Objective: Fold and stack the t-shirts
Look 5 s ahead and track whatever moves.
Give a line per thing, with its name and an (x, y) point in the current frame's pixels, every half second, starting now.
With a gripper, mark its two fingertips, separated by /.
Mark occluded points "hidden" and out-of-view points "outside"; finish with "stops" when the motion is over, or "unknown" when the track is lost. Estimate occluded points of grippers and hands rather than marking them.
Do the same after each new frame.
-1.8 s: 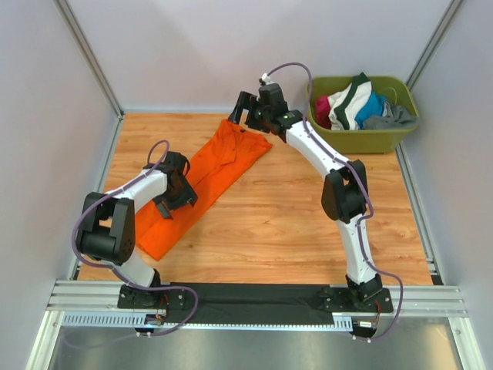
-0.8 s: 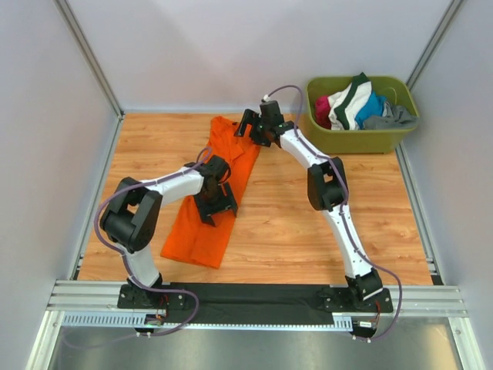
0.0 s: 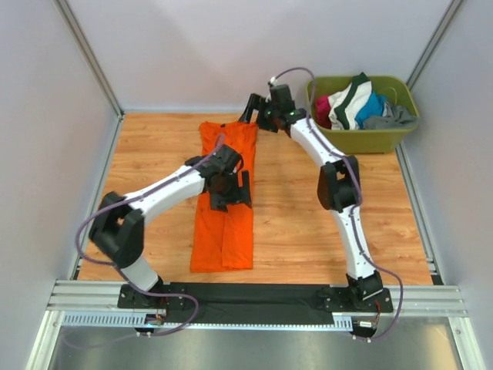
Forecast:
orange t-shirt: (226, 196) (226, 196) (226, 196) (226, 196) (226, 196) (226, 193) (227, 179) (227, 170) stops
robot's left gripper: (229, 211)/(251, 207) (187, 228)/(204, 218) (191, 256)/(206, 243) (189, 262)/(200, 253) (193, 268)/(198, 264) (195, 258)/(195, 258) (201, 216)/(201, 216) (203, 189)/(203, 189) (199, 176)/(199, 176) (203, 174)/(203, 174) (205, 177)/(205, 177)
robot's right gripper: (241, 120)/(260, 126) (247, 161)/(269, 164) (248, 244)/(270, 249) (243, 253)/(261, 257) (241, 263)/(252, 266) (248, 262)/(248, 262) (250, 219)/(250, 219) (248, 186)/(248, 186) (250, 179)/(250, 179) (249, 174)/(249, 174) (252, 179)/(253, 180)

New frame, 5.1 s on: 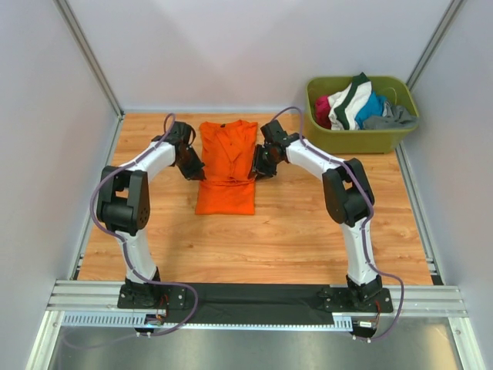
robot's left gripper: (205, 178)/(205, 178) (195, 162)/(214, 149) (198, 190)/(213, 171) (194, 192)/(209, 174) (186, 194)/(202, 176) (187, 192)/(204, 176) (222, 158)/(235, 151) (234, 166)/(246, 160) (226, 163)/(240, 158) (197, 202)/(212, 193) (191, 223)/(199, 216)
robot's right gripper: (250, 177)/(256, 179) (239, 157)/(260, 164) (229, 164)/(244, 181) (227, 162)/(242, 180) (227, 159)/(244, 175) (231, 138)/(247, 153) (266, 128)/(287, 140) (299, 145)/(320, 159) (284, 152)/(307, 162) (260, 189)/(282, 194) (247, 211)/(263, 214)

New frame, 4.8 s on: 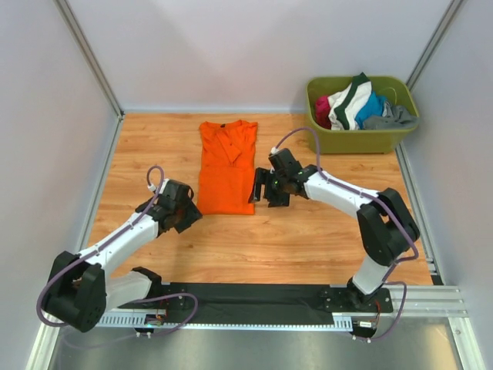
orange t-shirt: (226, 168) (226, 168) (226, 168) (228, 177) (234, 212) (234, 211) (234, 203) (233, 200) (233, 198) (233, 197) (234, 193)
robot's left gripper: (190, 224)/(200, 216) (195, 215)/(203, 208) (196, 212)/(201, 208) (200, 219)/(200, 219) (201, 260)/(201, 260) (198, 253)/(198, 253) (195, 212)/(195, 212) (197, 196)/(197, 196) (197, 189)/(197, 189) (196, 183)/(196, 183) (197, 179)/(197, 179)
robot's right gripper: (249, 202)/(268, 205) (246, 212)/(258, 215) (246, 212)/(253, 214) (255, 219)/(255, 219) (267, 267)/(267, 267) (272, 259)/(272, 259) (270, 214)/(270, 214) (268, 194)/(268, 194) (265, 185)/(265, 185) (264, 181)/(264, 181) (263, 178)/(263, 178)

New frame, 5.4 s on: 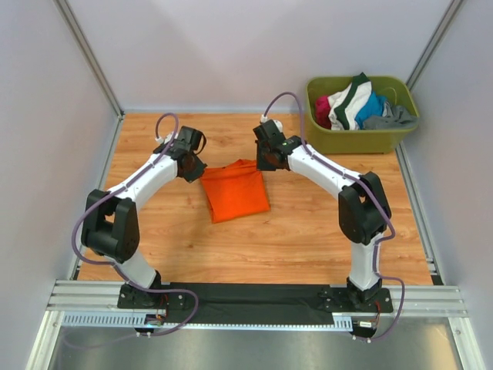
orange t-shirt: (235, 190) (232, 185) (230, 179) stops
robot's left gripper: (199, 175)/(199, 175) (199, 169)/(199, 169) (196, 158)/(196, 158) (198, 163)/(198, 163) (188, 158)/(199, 148) (207, 149)/(221, 136) (205, 157)/(216, 145) (200, 161)/(211, 149) (208, 129)/(219, 122) (244, 141)/(254, 136) (247, 142)/(257, 136)
robot's right gripper: (262, 168)/(262, 168) (261, 166)/(261, 166) (260, 158)/(260, 158) (259, 157)/(259, 157) (251, 142)/(266, 142) (235, 132)/(254, 141) (233, 139)/(249, 149) (234, 134)/(250, 143) (262, 132)/(282, 139) (286, 159)/(310, 165) (290, 158)/(315, 163)

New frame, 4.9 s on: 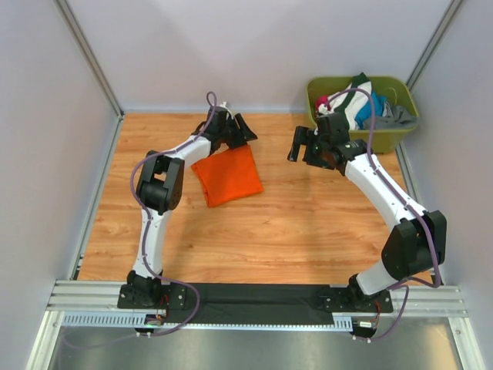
orange t-shirt: (228, 176) (228, 176) (228, 176) (228, 176) (228, 176) (228, 176) (221, 174) (203, 162) (166, 151) (150, 150) (146, 150)
robot's left gripper: (247, 143)/(257, 137) (243, 148)/(253, 143) (216, 122)/(238, 118) (190, 183)/(213, 178) (194, 204)/(208, 197) (201, 198)/(212, 191) (196, 187)/(196, 187) (175, 155)/(175, 155) (138, 150)/(138, 150) (120, 163)/(120, 163) (102, 156)/(115, 146)
robot's right gripper: (289, 157)/(315, 163) (290, 160)/(316, 164) (299, 150)/(326, 155) (305, 171)/(331, 175) (304, 187)/(328, 192) (301, 179)/(326, 184) (300, 174)/(325, 178) (297, 167)/(323, 172) (292, 156)/(317, 161) (289, 154)/(313, 159) (288, 153)/(313, 158)

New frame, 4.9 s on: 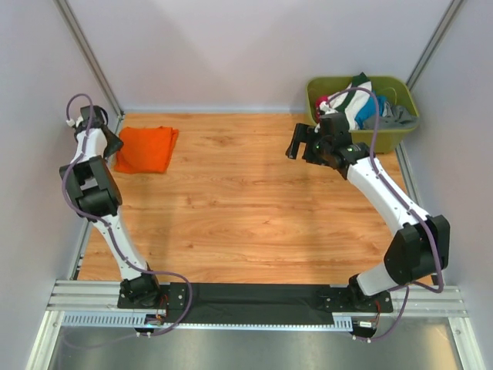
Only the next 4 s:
robot's left gripper: (107, 161)/(118, 150) (118, 123)/(134, 115) (155, 142)/(165, 137) (144, 134)/(164, 125) (128, 154)/(154, 147) (149, 210)/(171, 201) (149, 212)/(172, 202) (146, 212)/(169, 202) (145, 212)/(168, 202)
robot's right gripper: (287, 153)/(312, 158) (290, 151)/(315, 155) (288, 154)/(313, 158) (290, 144)/(315, 148) (332, 157)/(360, 165) (332, 200)/(356, 211) stops

